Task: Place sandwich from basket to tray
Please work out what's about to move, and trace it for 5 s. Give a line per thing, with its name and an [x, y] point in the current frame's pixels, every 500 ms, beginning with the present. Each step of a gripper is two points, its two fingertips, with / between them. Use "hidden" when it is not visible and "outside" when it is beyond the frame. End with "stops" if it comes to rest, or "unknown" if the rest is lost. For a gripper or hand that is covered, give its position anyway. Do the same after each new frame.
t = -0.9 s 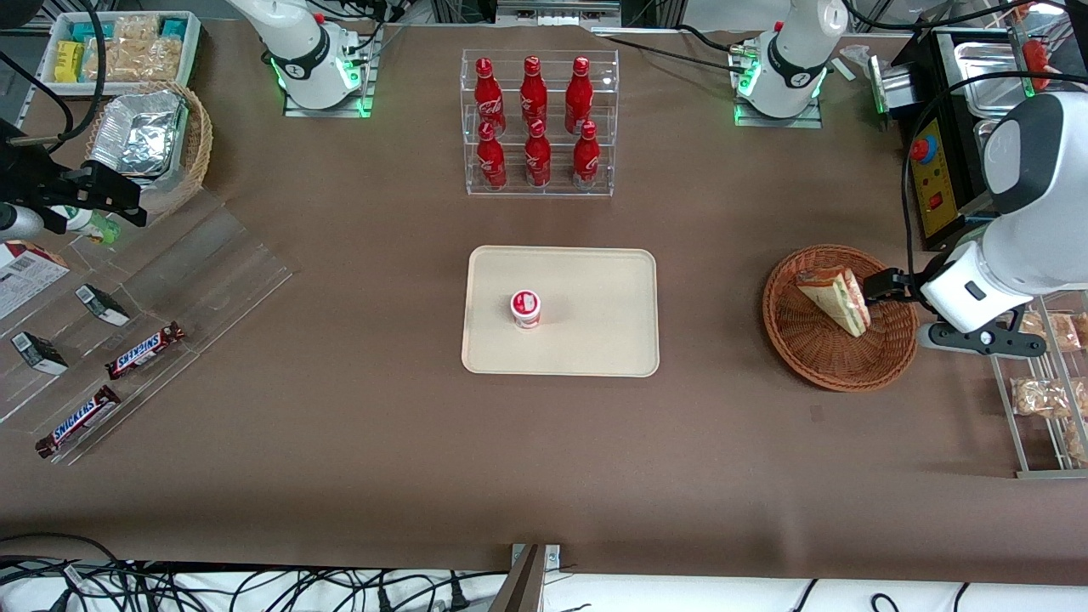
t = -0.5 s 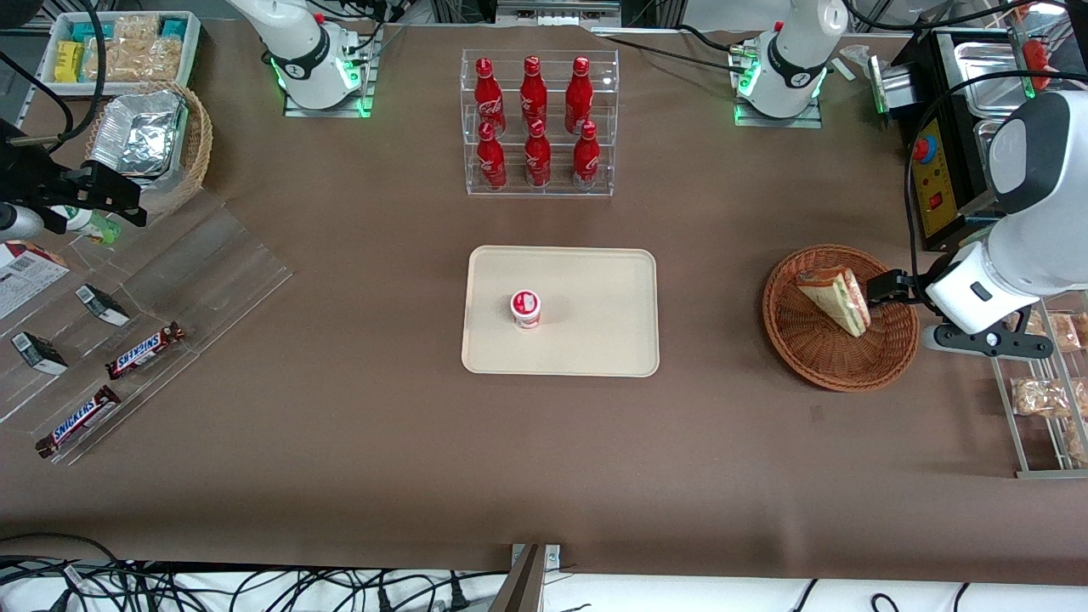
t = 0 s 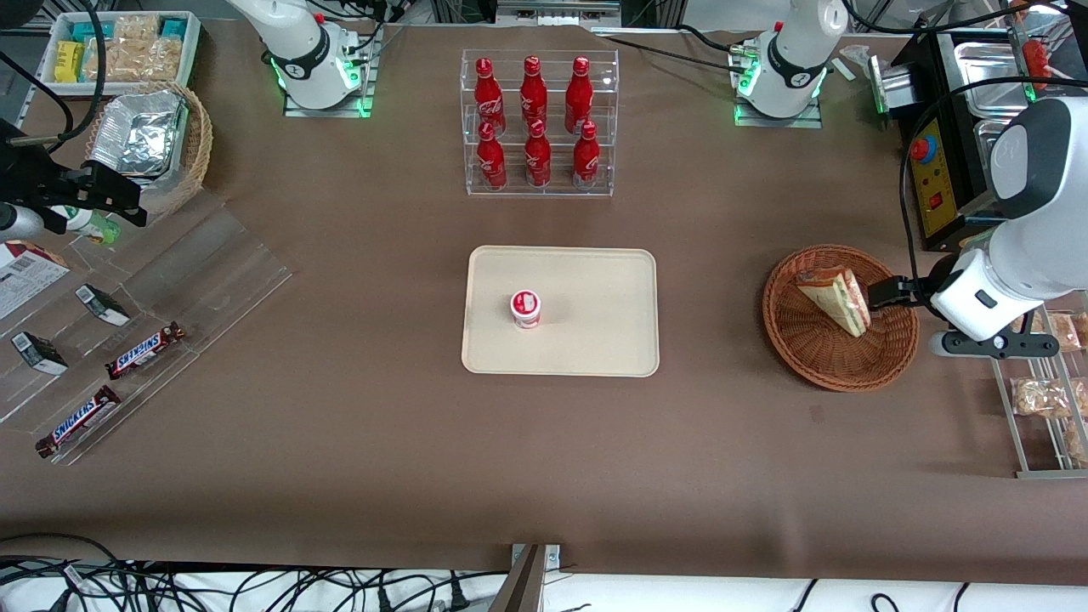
gripper: [873, 305]/[935, 306] [880, 309]/[939, 304] [869, 297]/[923, 285] [860, 292]/[908, 275] [842, 292]/[881, 268] [827, 294]/[862, 268] [821, 298]/[853, 270] [825, 295]/[843, 278] [826, 293]/[839, 281] [827, 292]/[840, 282] [819, 291]/[835, 282]

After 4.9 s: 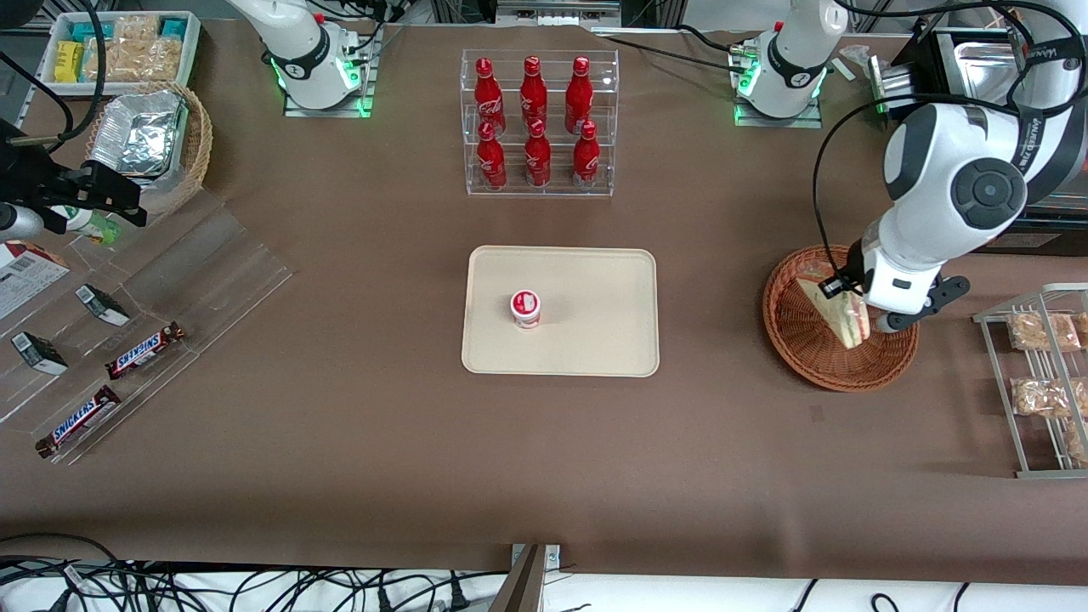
wrapped triangular sandwich: [840, 308] [770, 311] [700, 313] [632, 316] [622, 318] [612, 319] stops
gripper: [827, 291]/[843, 281] [755, 273]/[774, 268] [662, 274]/[682, 273] [617, 289]/[637, 288] [597, 297]/[615, 295] [596, 299]/[614, 297] [598, 297]/[616, 295] [597, 295]/[616, 293] [585, 292]/[626, 288] [587, 284]/[636, 275] [630, 307]/[684, 292]

